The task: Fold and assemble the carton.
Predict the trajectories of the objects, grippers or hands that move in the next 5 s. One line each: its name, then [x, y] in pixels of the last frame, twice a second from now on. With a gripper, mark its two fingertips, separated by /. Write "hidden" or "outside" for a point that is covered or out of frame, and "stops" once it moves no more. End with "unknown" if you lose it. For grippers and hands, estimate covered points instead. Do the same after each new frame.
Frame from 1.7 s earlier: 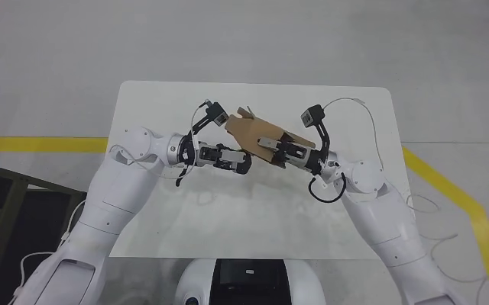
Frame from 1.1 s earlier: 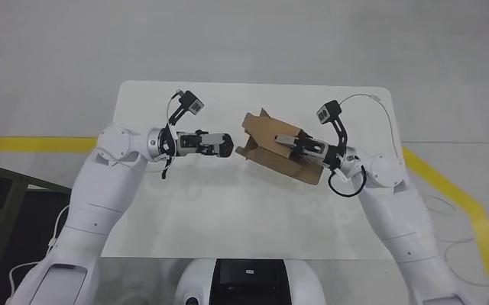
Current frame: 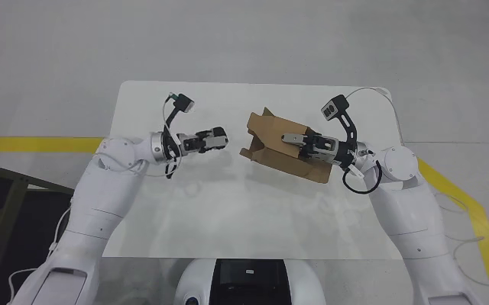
brown cardboard carton: [286, 146] [286, 146] [286, 146] [286, 146] [286, 146] [286, 146] [285, 147] [281, 153] [276, 158] [273, 160] [271, 162]
robot's left gripper: [226, 136]/[226, 140] [223, 131]/[225, 157] [219, 124]/[229, 166] [217, 122]/[229, 166] [222, 131]/[234, 175] [237, 150]/[241, 202] [240, 149]/[240, 201] [247, 149]/[243, 203] [251, 150]/[246, 206] stops
robot's right gripper: [282, 137]/[282, 137] [282, 137]/[282, 137] [282, 137]/[282, 137] [282, 137]/[282, 137] [282, 137]/[282, 137] [282, 137]/[282, 137] [280, 138]/[279, 138] [277, 145]/[277, 145] [269, 151]/[269, 151] [265, 157]/[265, 157] [264, 162]/[264, 162]

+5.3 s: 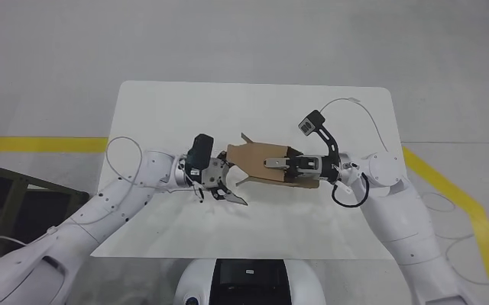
robot's left gripper: [253, 149]/[246, 206] [251, 149]/[244, 205] [253, 153]/[246, 203] [254, 155]/[247, 200] [254, 157]/[249, 193] [252, 152]/[248, 187] [252, 153]/[249, 180] [252, 157]/[248, 185] [250, 155]/[248, 179] [251, 157]/[249, 176] [249, 155]/[248, 175]

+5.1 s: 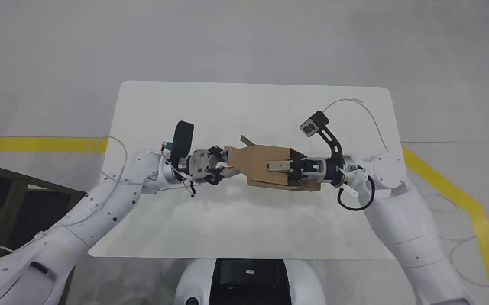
brown cardboard carton: [272, 167] [272, 171] [267, 177] [266, 177] [265, 176] [264, 176] [267, 173] [271, 168] [266, 171] [270, 168] [272, 169]
robot's left gripper: [245, 152]/[245, 171] [221, 126]/[224, 154] [219, 111]/[227, 152] [228, 116]/[236, 157] [231, 121]/[237, 166] [239, 126]/[244, 172] [230, 121]/[236, 165] [232, 128]/[237, 176] [243, 129]/[246, 179] [230, 120]/[237, 168] [215, 115]/[223, 164]
robot's right gripper: [266, 166]/[266, 166] [266, 170]/[266, 170] [260, 179]/[260, 179] [257, 181]/[257, 181] [260, 174]/[260, 174] [257, 177]/[257, 177] [262, 172]/[262, 172] [266, 161]/[265, 162] [259, 168]/[259, 169] [265, 163]/[265, 163] [262, 168]/[262, 168]

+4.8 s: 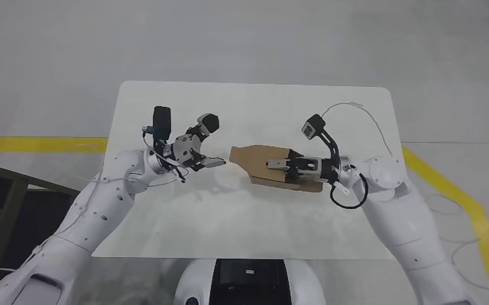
brown cardboard carton: [274, 167] [268, 172] [269, 175] stops
robot's left gripper: [216, 116]/[224, 163] [219, 116]/[228, 161] [221, 120]/[230, 164] [222, 120]/[230, 164] [228, 124]/[235, 168] [230, 127]/[236, 173] [235, 129]/[240, 175] [240, 128]/[244, 176] [240, 127]/[244, 176] [241, 128]/[245, 177] [226, 124]/[233, 170]
robot's right gripper: [266, 163]/[266, 164] [258, 170]/[258, 170] [258, 174]/[258, 174] [257, 176]/[257, 176] [256, 178]/[256, 178] [257, 175]/[257, 175] [257, 174]/[257, 174] [255, 175]/[255, 175] [254, 176]/[254, 176] [254, 176]/[254, 176] [256, 173]/[256, 173]

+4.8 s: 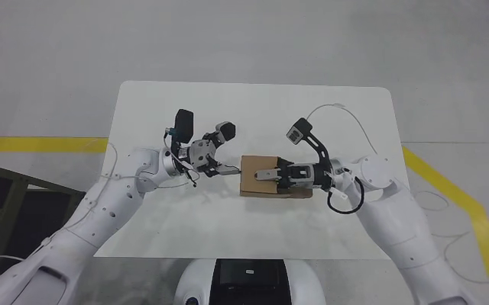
robot's left gripper: [234, 125]/[239, 172] [228, 136]/[233, 186] [227, 150]/[229, 199] [233, 153]/[237, 199] [238, 154]/[241, 199] [241, 152]/[244, 195] [248, 152]/[249, 197] [251, 152]/[252, 196] [253, 151]/[252, 196] [250, 158]/[247, 204] [251, 157]/[249, 202]
robot's right gripper: [255, 175]/[255, 175] [256, 171]/[256, 171] [251, 174]/[252, 174] [250, 171]/[253, 180] [260, 165]/[263, 179] [279, 165]/[280, 173] [281, 171]/[283, 176] stops

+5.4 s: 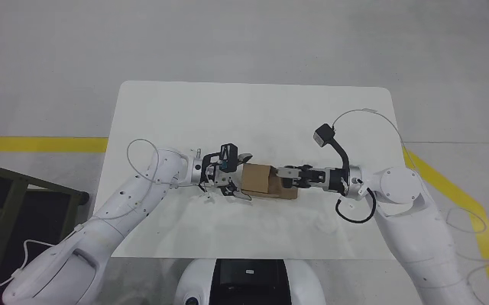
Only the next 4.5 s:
robot's right gripper: [279, 172]/[281, 176] [275, 175]/[275, 175] [280, 205]/[280, 205] [280, 202]/[280, 202] [272, 193]/[273, 193] [265, 189]/[265, 189] [260, 186]/[260, 186] [256, 185]/[256, 185] [268, 190]/[268, 190] [278, 179]/[278, 179]

